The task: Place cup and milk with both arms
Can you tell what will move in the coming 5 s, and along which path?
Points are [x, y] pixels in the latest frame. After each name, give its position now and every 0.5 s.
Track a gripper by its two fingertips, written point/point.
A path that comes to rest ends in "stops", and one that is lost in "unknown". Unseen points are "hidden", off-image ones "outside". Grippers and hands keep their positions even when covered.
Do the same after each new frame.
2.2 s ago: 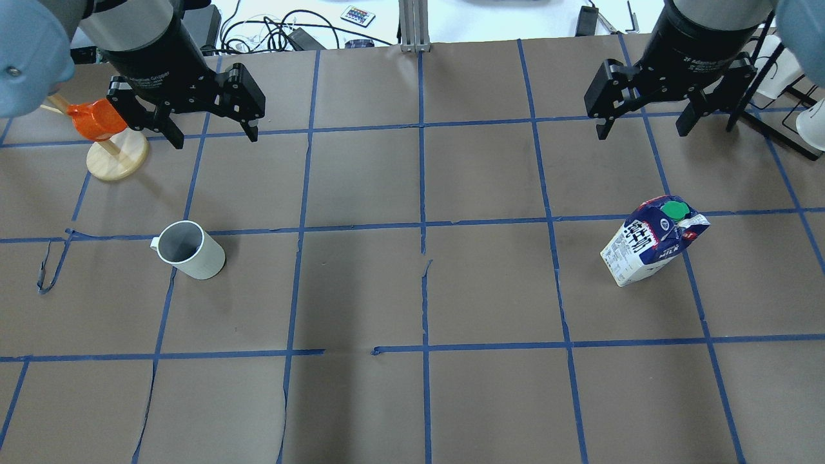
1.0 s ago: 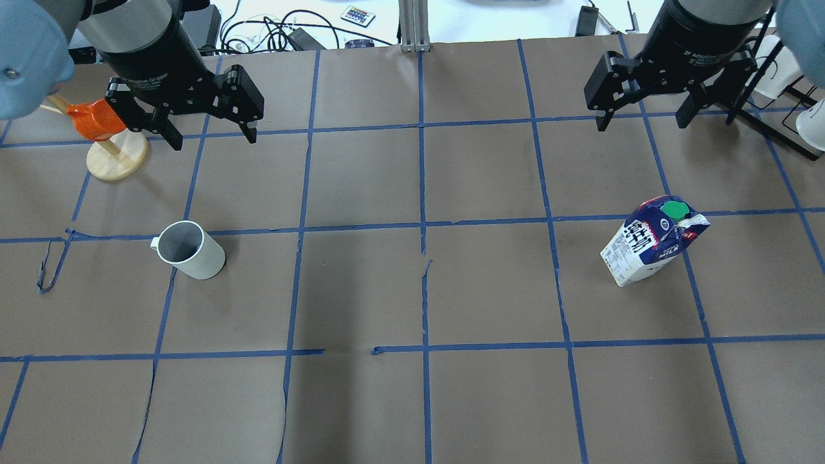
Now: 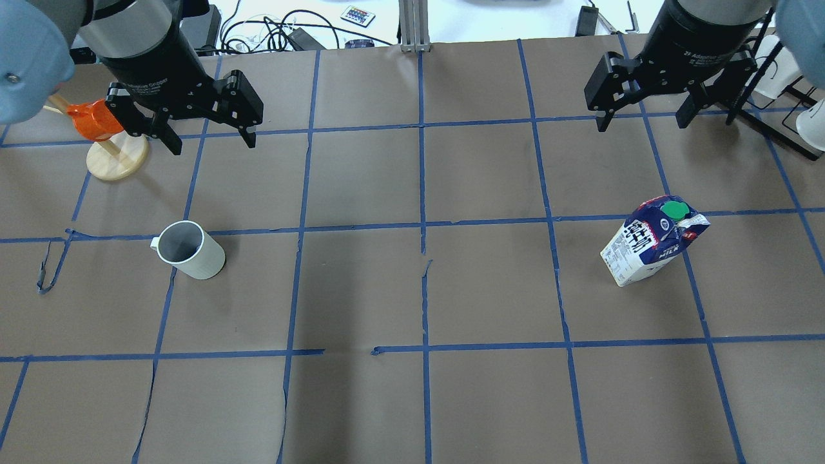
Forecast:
white mug: [191, 250] [191, 250] [191, 250] [191, 250] [191, 250] [191, 250] [188, 253] [209, 247] [246, 232] [284, 217] [342, 194]
robot's left gripper: [183, 150]/[251, 143] [182, 154]/[250, 146] [188, 179]/[253, 172] [198, 220]/[255, 214] [195, 242]/[244, 238] [190, 249]/[231, 246] [199, 251]/[212, 250] [201, 244]/[204, 244] [215, 226]/[218, 226] [293, 204]/[295, 204] [368, 179]/[370, 178]
robot's right gripper: [602, 126]/[676, 123] [605, 127]/[679, 124] [627, 139]/[700, 135] [669, 156]/[736, 150] [654, 176]/[715, 170] [652, 178]/[713, 171] [648, 190]/[707, 184] [641, 218]/[697, 211] [644, 239]/[700, 231] [646, 229]/[695, 222] [648, 220]/[688, 215]

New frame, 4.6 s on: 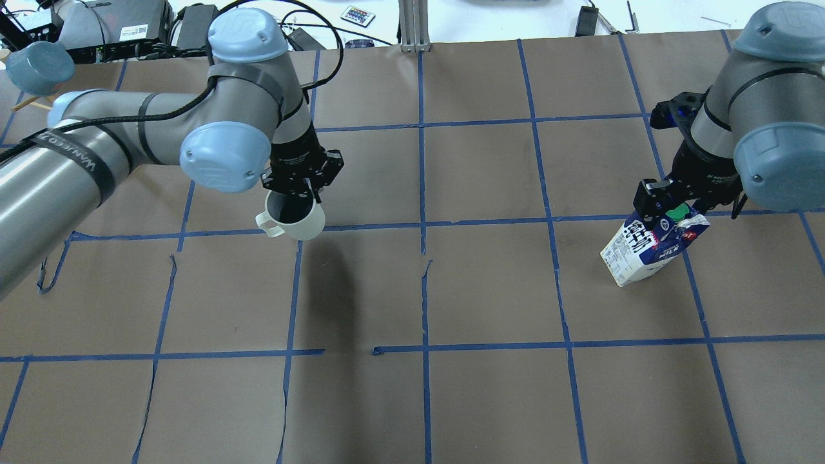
white mug: [293, 214] [356, 189] [391, 177] [416, 172] stops
blue and white milk carton: [652, 241] [649, 242] [652, 224] [655, 202] [645, 180] [594, 156] [541, 144] [495, 143] [479, 145] [469, 149] [465, 150]
robot's left gripper: [313, 200]/[315, 199] [378, 171]/[380, 170] [418, 144]/[420, 143] [434, 158]/[436, 157] [436, 157]/[454, 150] [374, 131]/[422, 115] [303, 115]/[362, 102] [223, 150]/[285, 139] [206, 159]/[268, 153] stops
robot's right gripper: [647, 226]/[693, 219] [650, 220]/[679, 216] [654, 207]/[678, 204] [660, 180]/[683, 177] [652, 155]/[675, 153] [603, 130]/[626, 128] [537, 109]/[558, 110] [495, 114]/[516, 116] [477, 117]/[498, 120] [465, 122]/[486, 125] [459, 122]/[491, 127]

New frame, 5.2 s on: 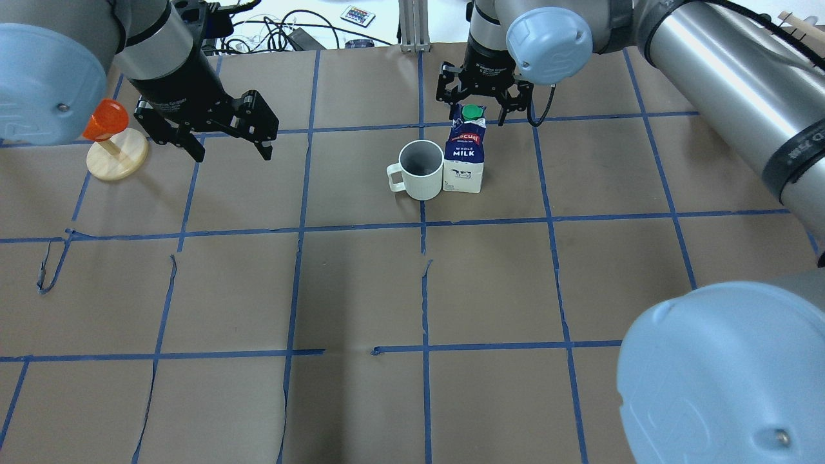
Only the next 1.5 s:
robot's right gripper: [457, 118]/[498, 123] [495, 92]/[550, 99] [562, 91]/[626, 99] [577, 119]/[645, 125]

